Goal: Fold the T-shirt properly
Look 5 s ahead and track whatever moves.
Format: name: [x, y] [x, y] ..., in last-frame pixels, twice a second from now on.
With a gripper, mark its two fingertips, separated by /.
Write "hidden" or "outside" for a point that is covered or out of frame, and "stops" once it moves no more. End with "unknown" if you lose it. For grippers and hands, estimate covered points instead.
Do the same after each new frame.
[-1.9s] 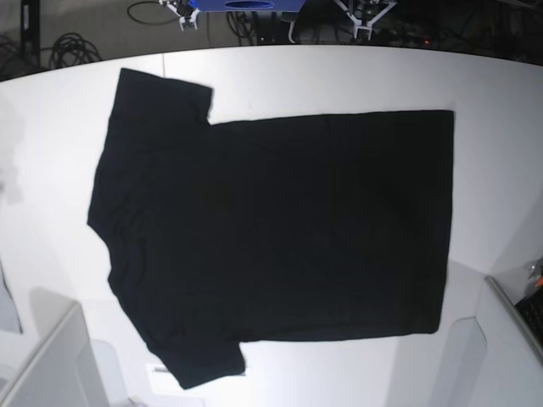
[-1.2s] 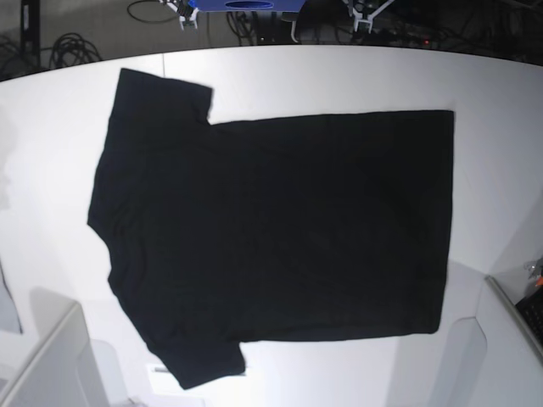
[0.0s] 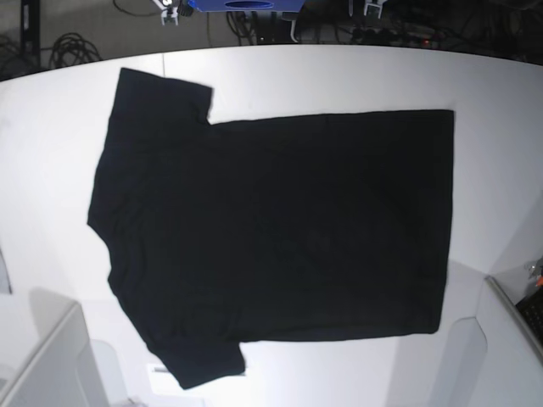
black T-shirt: [264, 229] [264, 229] [264, 229] [264, 229] [264, 229] [264, 229] [264, 229] [264, 229] [264, 229] [264, 217] [265, 199]
robot's left gripper: outside [399, 1]/[399, 1] outside [411, 4]/[411, 4] [455, 38]/[441, 38] [464, 62]/[439, 66] [469, 77]/[449, 86] [463, 107]/[447, 120] [447, 124]/[439, 131] [445, 111]/[444, 111] [445, 96]/[444, 96]
robot's right gripper: outside [154, 2]/[154, 2] [117, 9]/[117, 9] [73, 50]/[73, 50] [101, 111]/[75, 106] [111, 127]/[89, 120] [128, 128]/[106, 123] [123, 122]/[115, 121] [120, 120]/[119, 120] [117, 109]/[117, 109] [114, 90]/[113, 90]

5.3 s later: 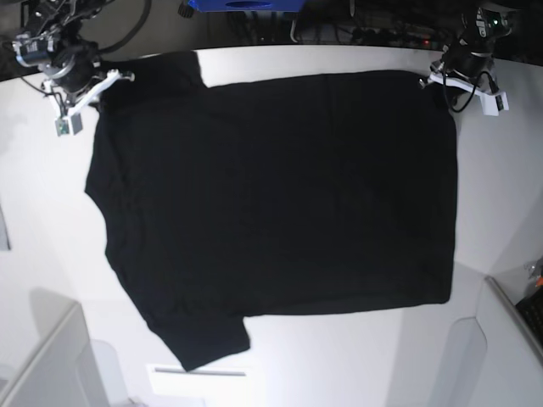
black T-shirt: [265, 199] [267, 219] [268, 237] [268, 241] [268, 245] [269, 244] [271, 243] [270, 242] [262, 222] [266, 182] [267, 161]
robot's left gripper: [440, 109]/[439, 109] [452, 154]/[451, 155] [457, 175]/[456, 175] [461, 194]/[460, 194] [465, 205]/[464, 206] [505, 187]/[485, 211] [477, 142]/[464, 168] [448, 169]/[447, 171] [449, 154]/[447, 155] [459, 109]/[458, 110] [459, 91]/[457, 92]
robot's right gripper: [108, 115]/[108, 115] [114, 182]/[114, 182] [117, 231]/[117, 231] [128, 246]/[128, 246] [131, 251]/[130, 251] [113, 241]/[93, 234] [113, 176]/[100, 163] [105, 194]/[96, 181] [94, 162]/[93, 161] [91, 103]/[90, 102] [91, 92]/[90, 91]

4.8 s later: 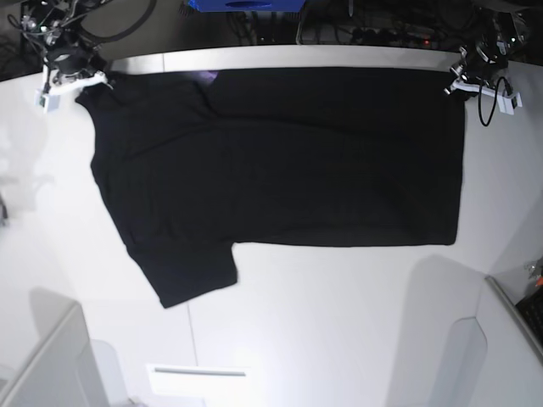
black T-shirt: [266, 165] [269, 157] [274, 148] stops
robot's left gripper: [459, 94]/[457, 95] [462, 82]/[460, 83] [468, 78]/[467, 79] [485, 83]/[458, 102] outside/[532, 120] outside/[541, 120] [527, 131]/[522, 134] [530, 156]/[523, 159] [520, 177]/[514, 180] [524, 188]/[518, 191] [519, 206]/[488, 221]
robot's right gripper: [91, 96]/[90, 95] [91, 92]/[90, 91] [92, 89]/[91, 89] [93, 98]/[75, 86] [78, 174]/[57, 165] [129, 254]/[110, 243] [124, 264]/[108, 251] [145, 277]/[126, 268] [147, 272]/[128, 262] [177, 272]/[156, 266] [162, 265]/[159, 264]

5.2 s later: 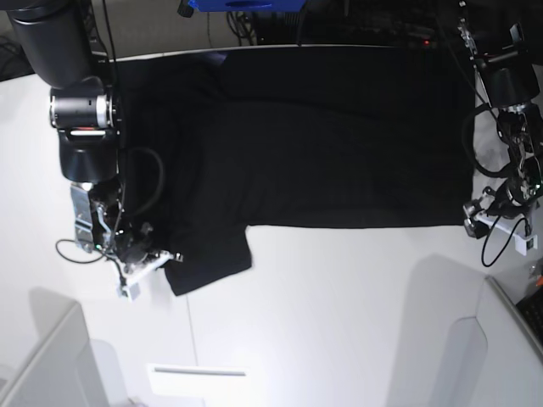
black T-shirt: [274, 148] [274, 148] [274, 148] [274, 148] [274, 150] [276, 148] [280, 143] [283, 135] [283, 120] [279, 112] [279, 107]
robot's left gripper: [503, 217]/[472, 232] [477, 216]/[448, 227] [469, 220]/[455, 227] [461, 223]/[460, 223] [459, 240]/[458, 240] [453, 227]/[452, 228] [449, 215]/[448, 215] [466, 207]/[465, 207] [477, 184]/[476, 184] [483, 157]/[482, 157] [478, 137]/[477, 137]
robot's right gripper: [162, 265]/[162, 265] [162, 264]/[162, 264] [162, 264]/[162, 264] [164, 267]/[163, 266] [155, 272]/[154, 272] [151, 260]/[150, 260] [130, 240]/[129, 240] [122, 228]/[121, 227] [101, 198]/[100, 197] [89, 174]/[88, 173] [94, 128]/[93, 128]

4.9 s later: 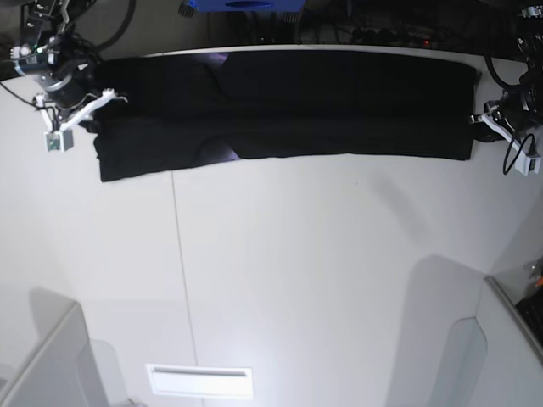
black T-shirt: [279, 108] [280, 105] [281, 104] [281, 104] [281, 104] [282, 112] [284, 139] [284, 163] stops
robot's left gripper: [478, 138]/[477, 139] [477, 129]/[476, 129] [476, 118]/[475, 118] [487, 119]/[466, 119] [482, 125]/[463, 127] [453, 109]/[453, 109] [455, 138]/[455, 138] [458, 161]/[458, 161] [497, 168]/[497, 168] [512, 152]/[480, 160] [486, 155]/[455, 163]
robot's right gripper: [97, 135]/[96, 135] [110, 103]/[109, 103] [112, 102]/[111, 102] [119, 103]/[102, 102] [110, 120]/[101, 120] [140, 120]/[140, 120] [145, 154]/[145, 154] [135, 179]/[135, 179] [127, 196]/[127, 196] [128, 187]/[127, 187] [128, 184]/[128, 184]

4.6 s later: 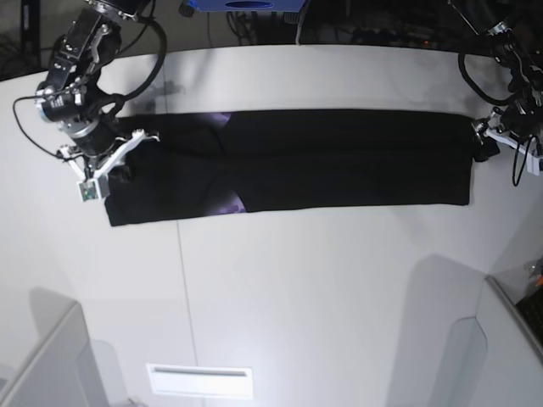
black T-shirt: [284, 163] [284, 163] [284, 163] [286, 162] [294, 161] [289, 160] [271, 162] [262, 163] [255, 164] [247, 165] [240, 166]
robot's left gripper: [508, 149]/[476, 159] [487, 157]/[456, 166] [483, 161]/[454, 171] [459, 165]/[456, 166] [469, 160]/[467, 161] [438, 170]/[435, 170] [383, 167]/[380, 167] [331, 177]/[328, 177] [309, 179]/[306, 179] [287, 180]/[284, 180] [281, 187]/[278, 187]

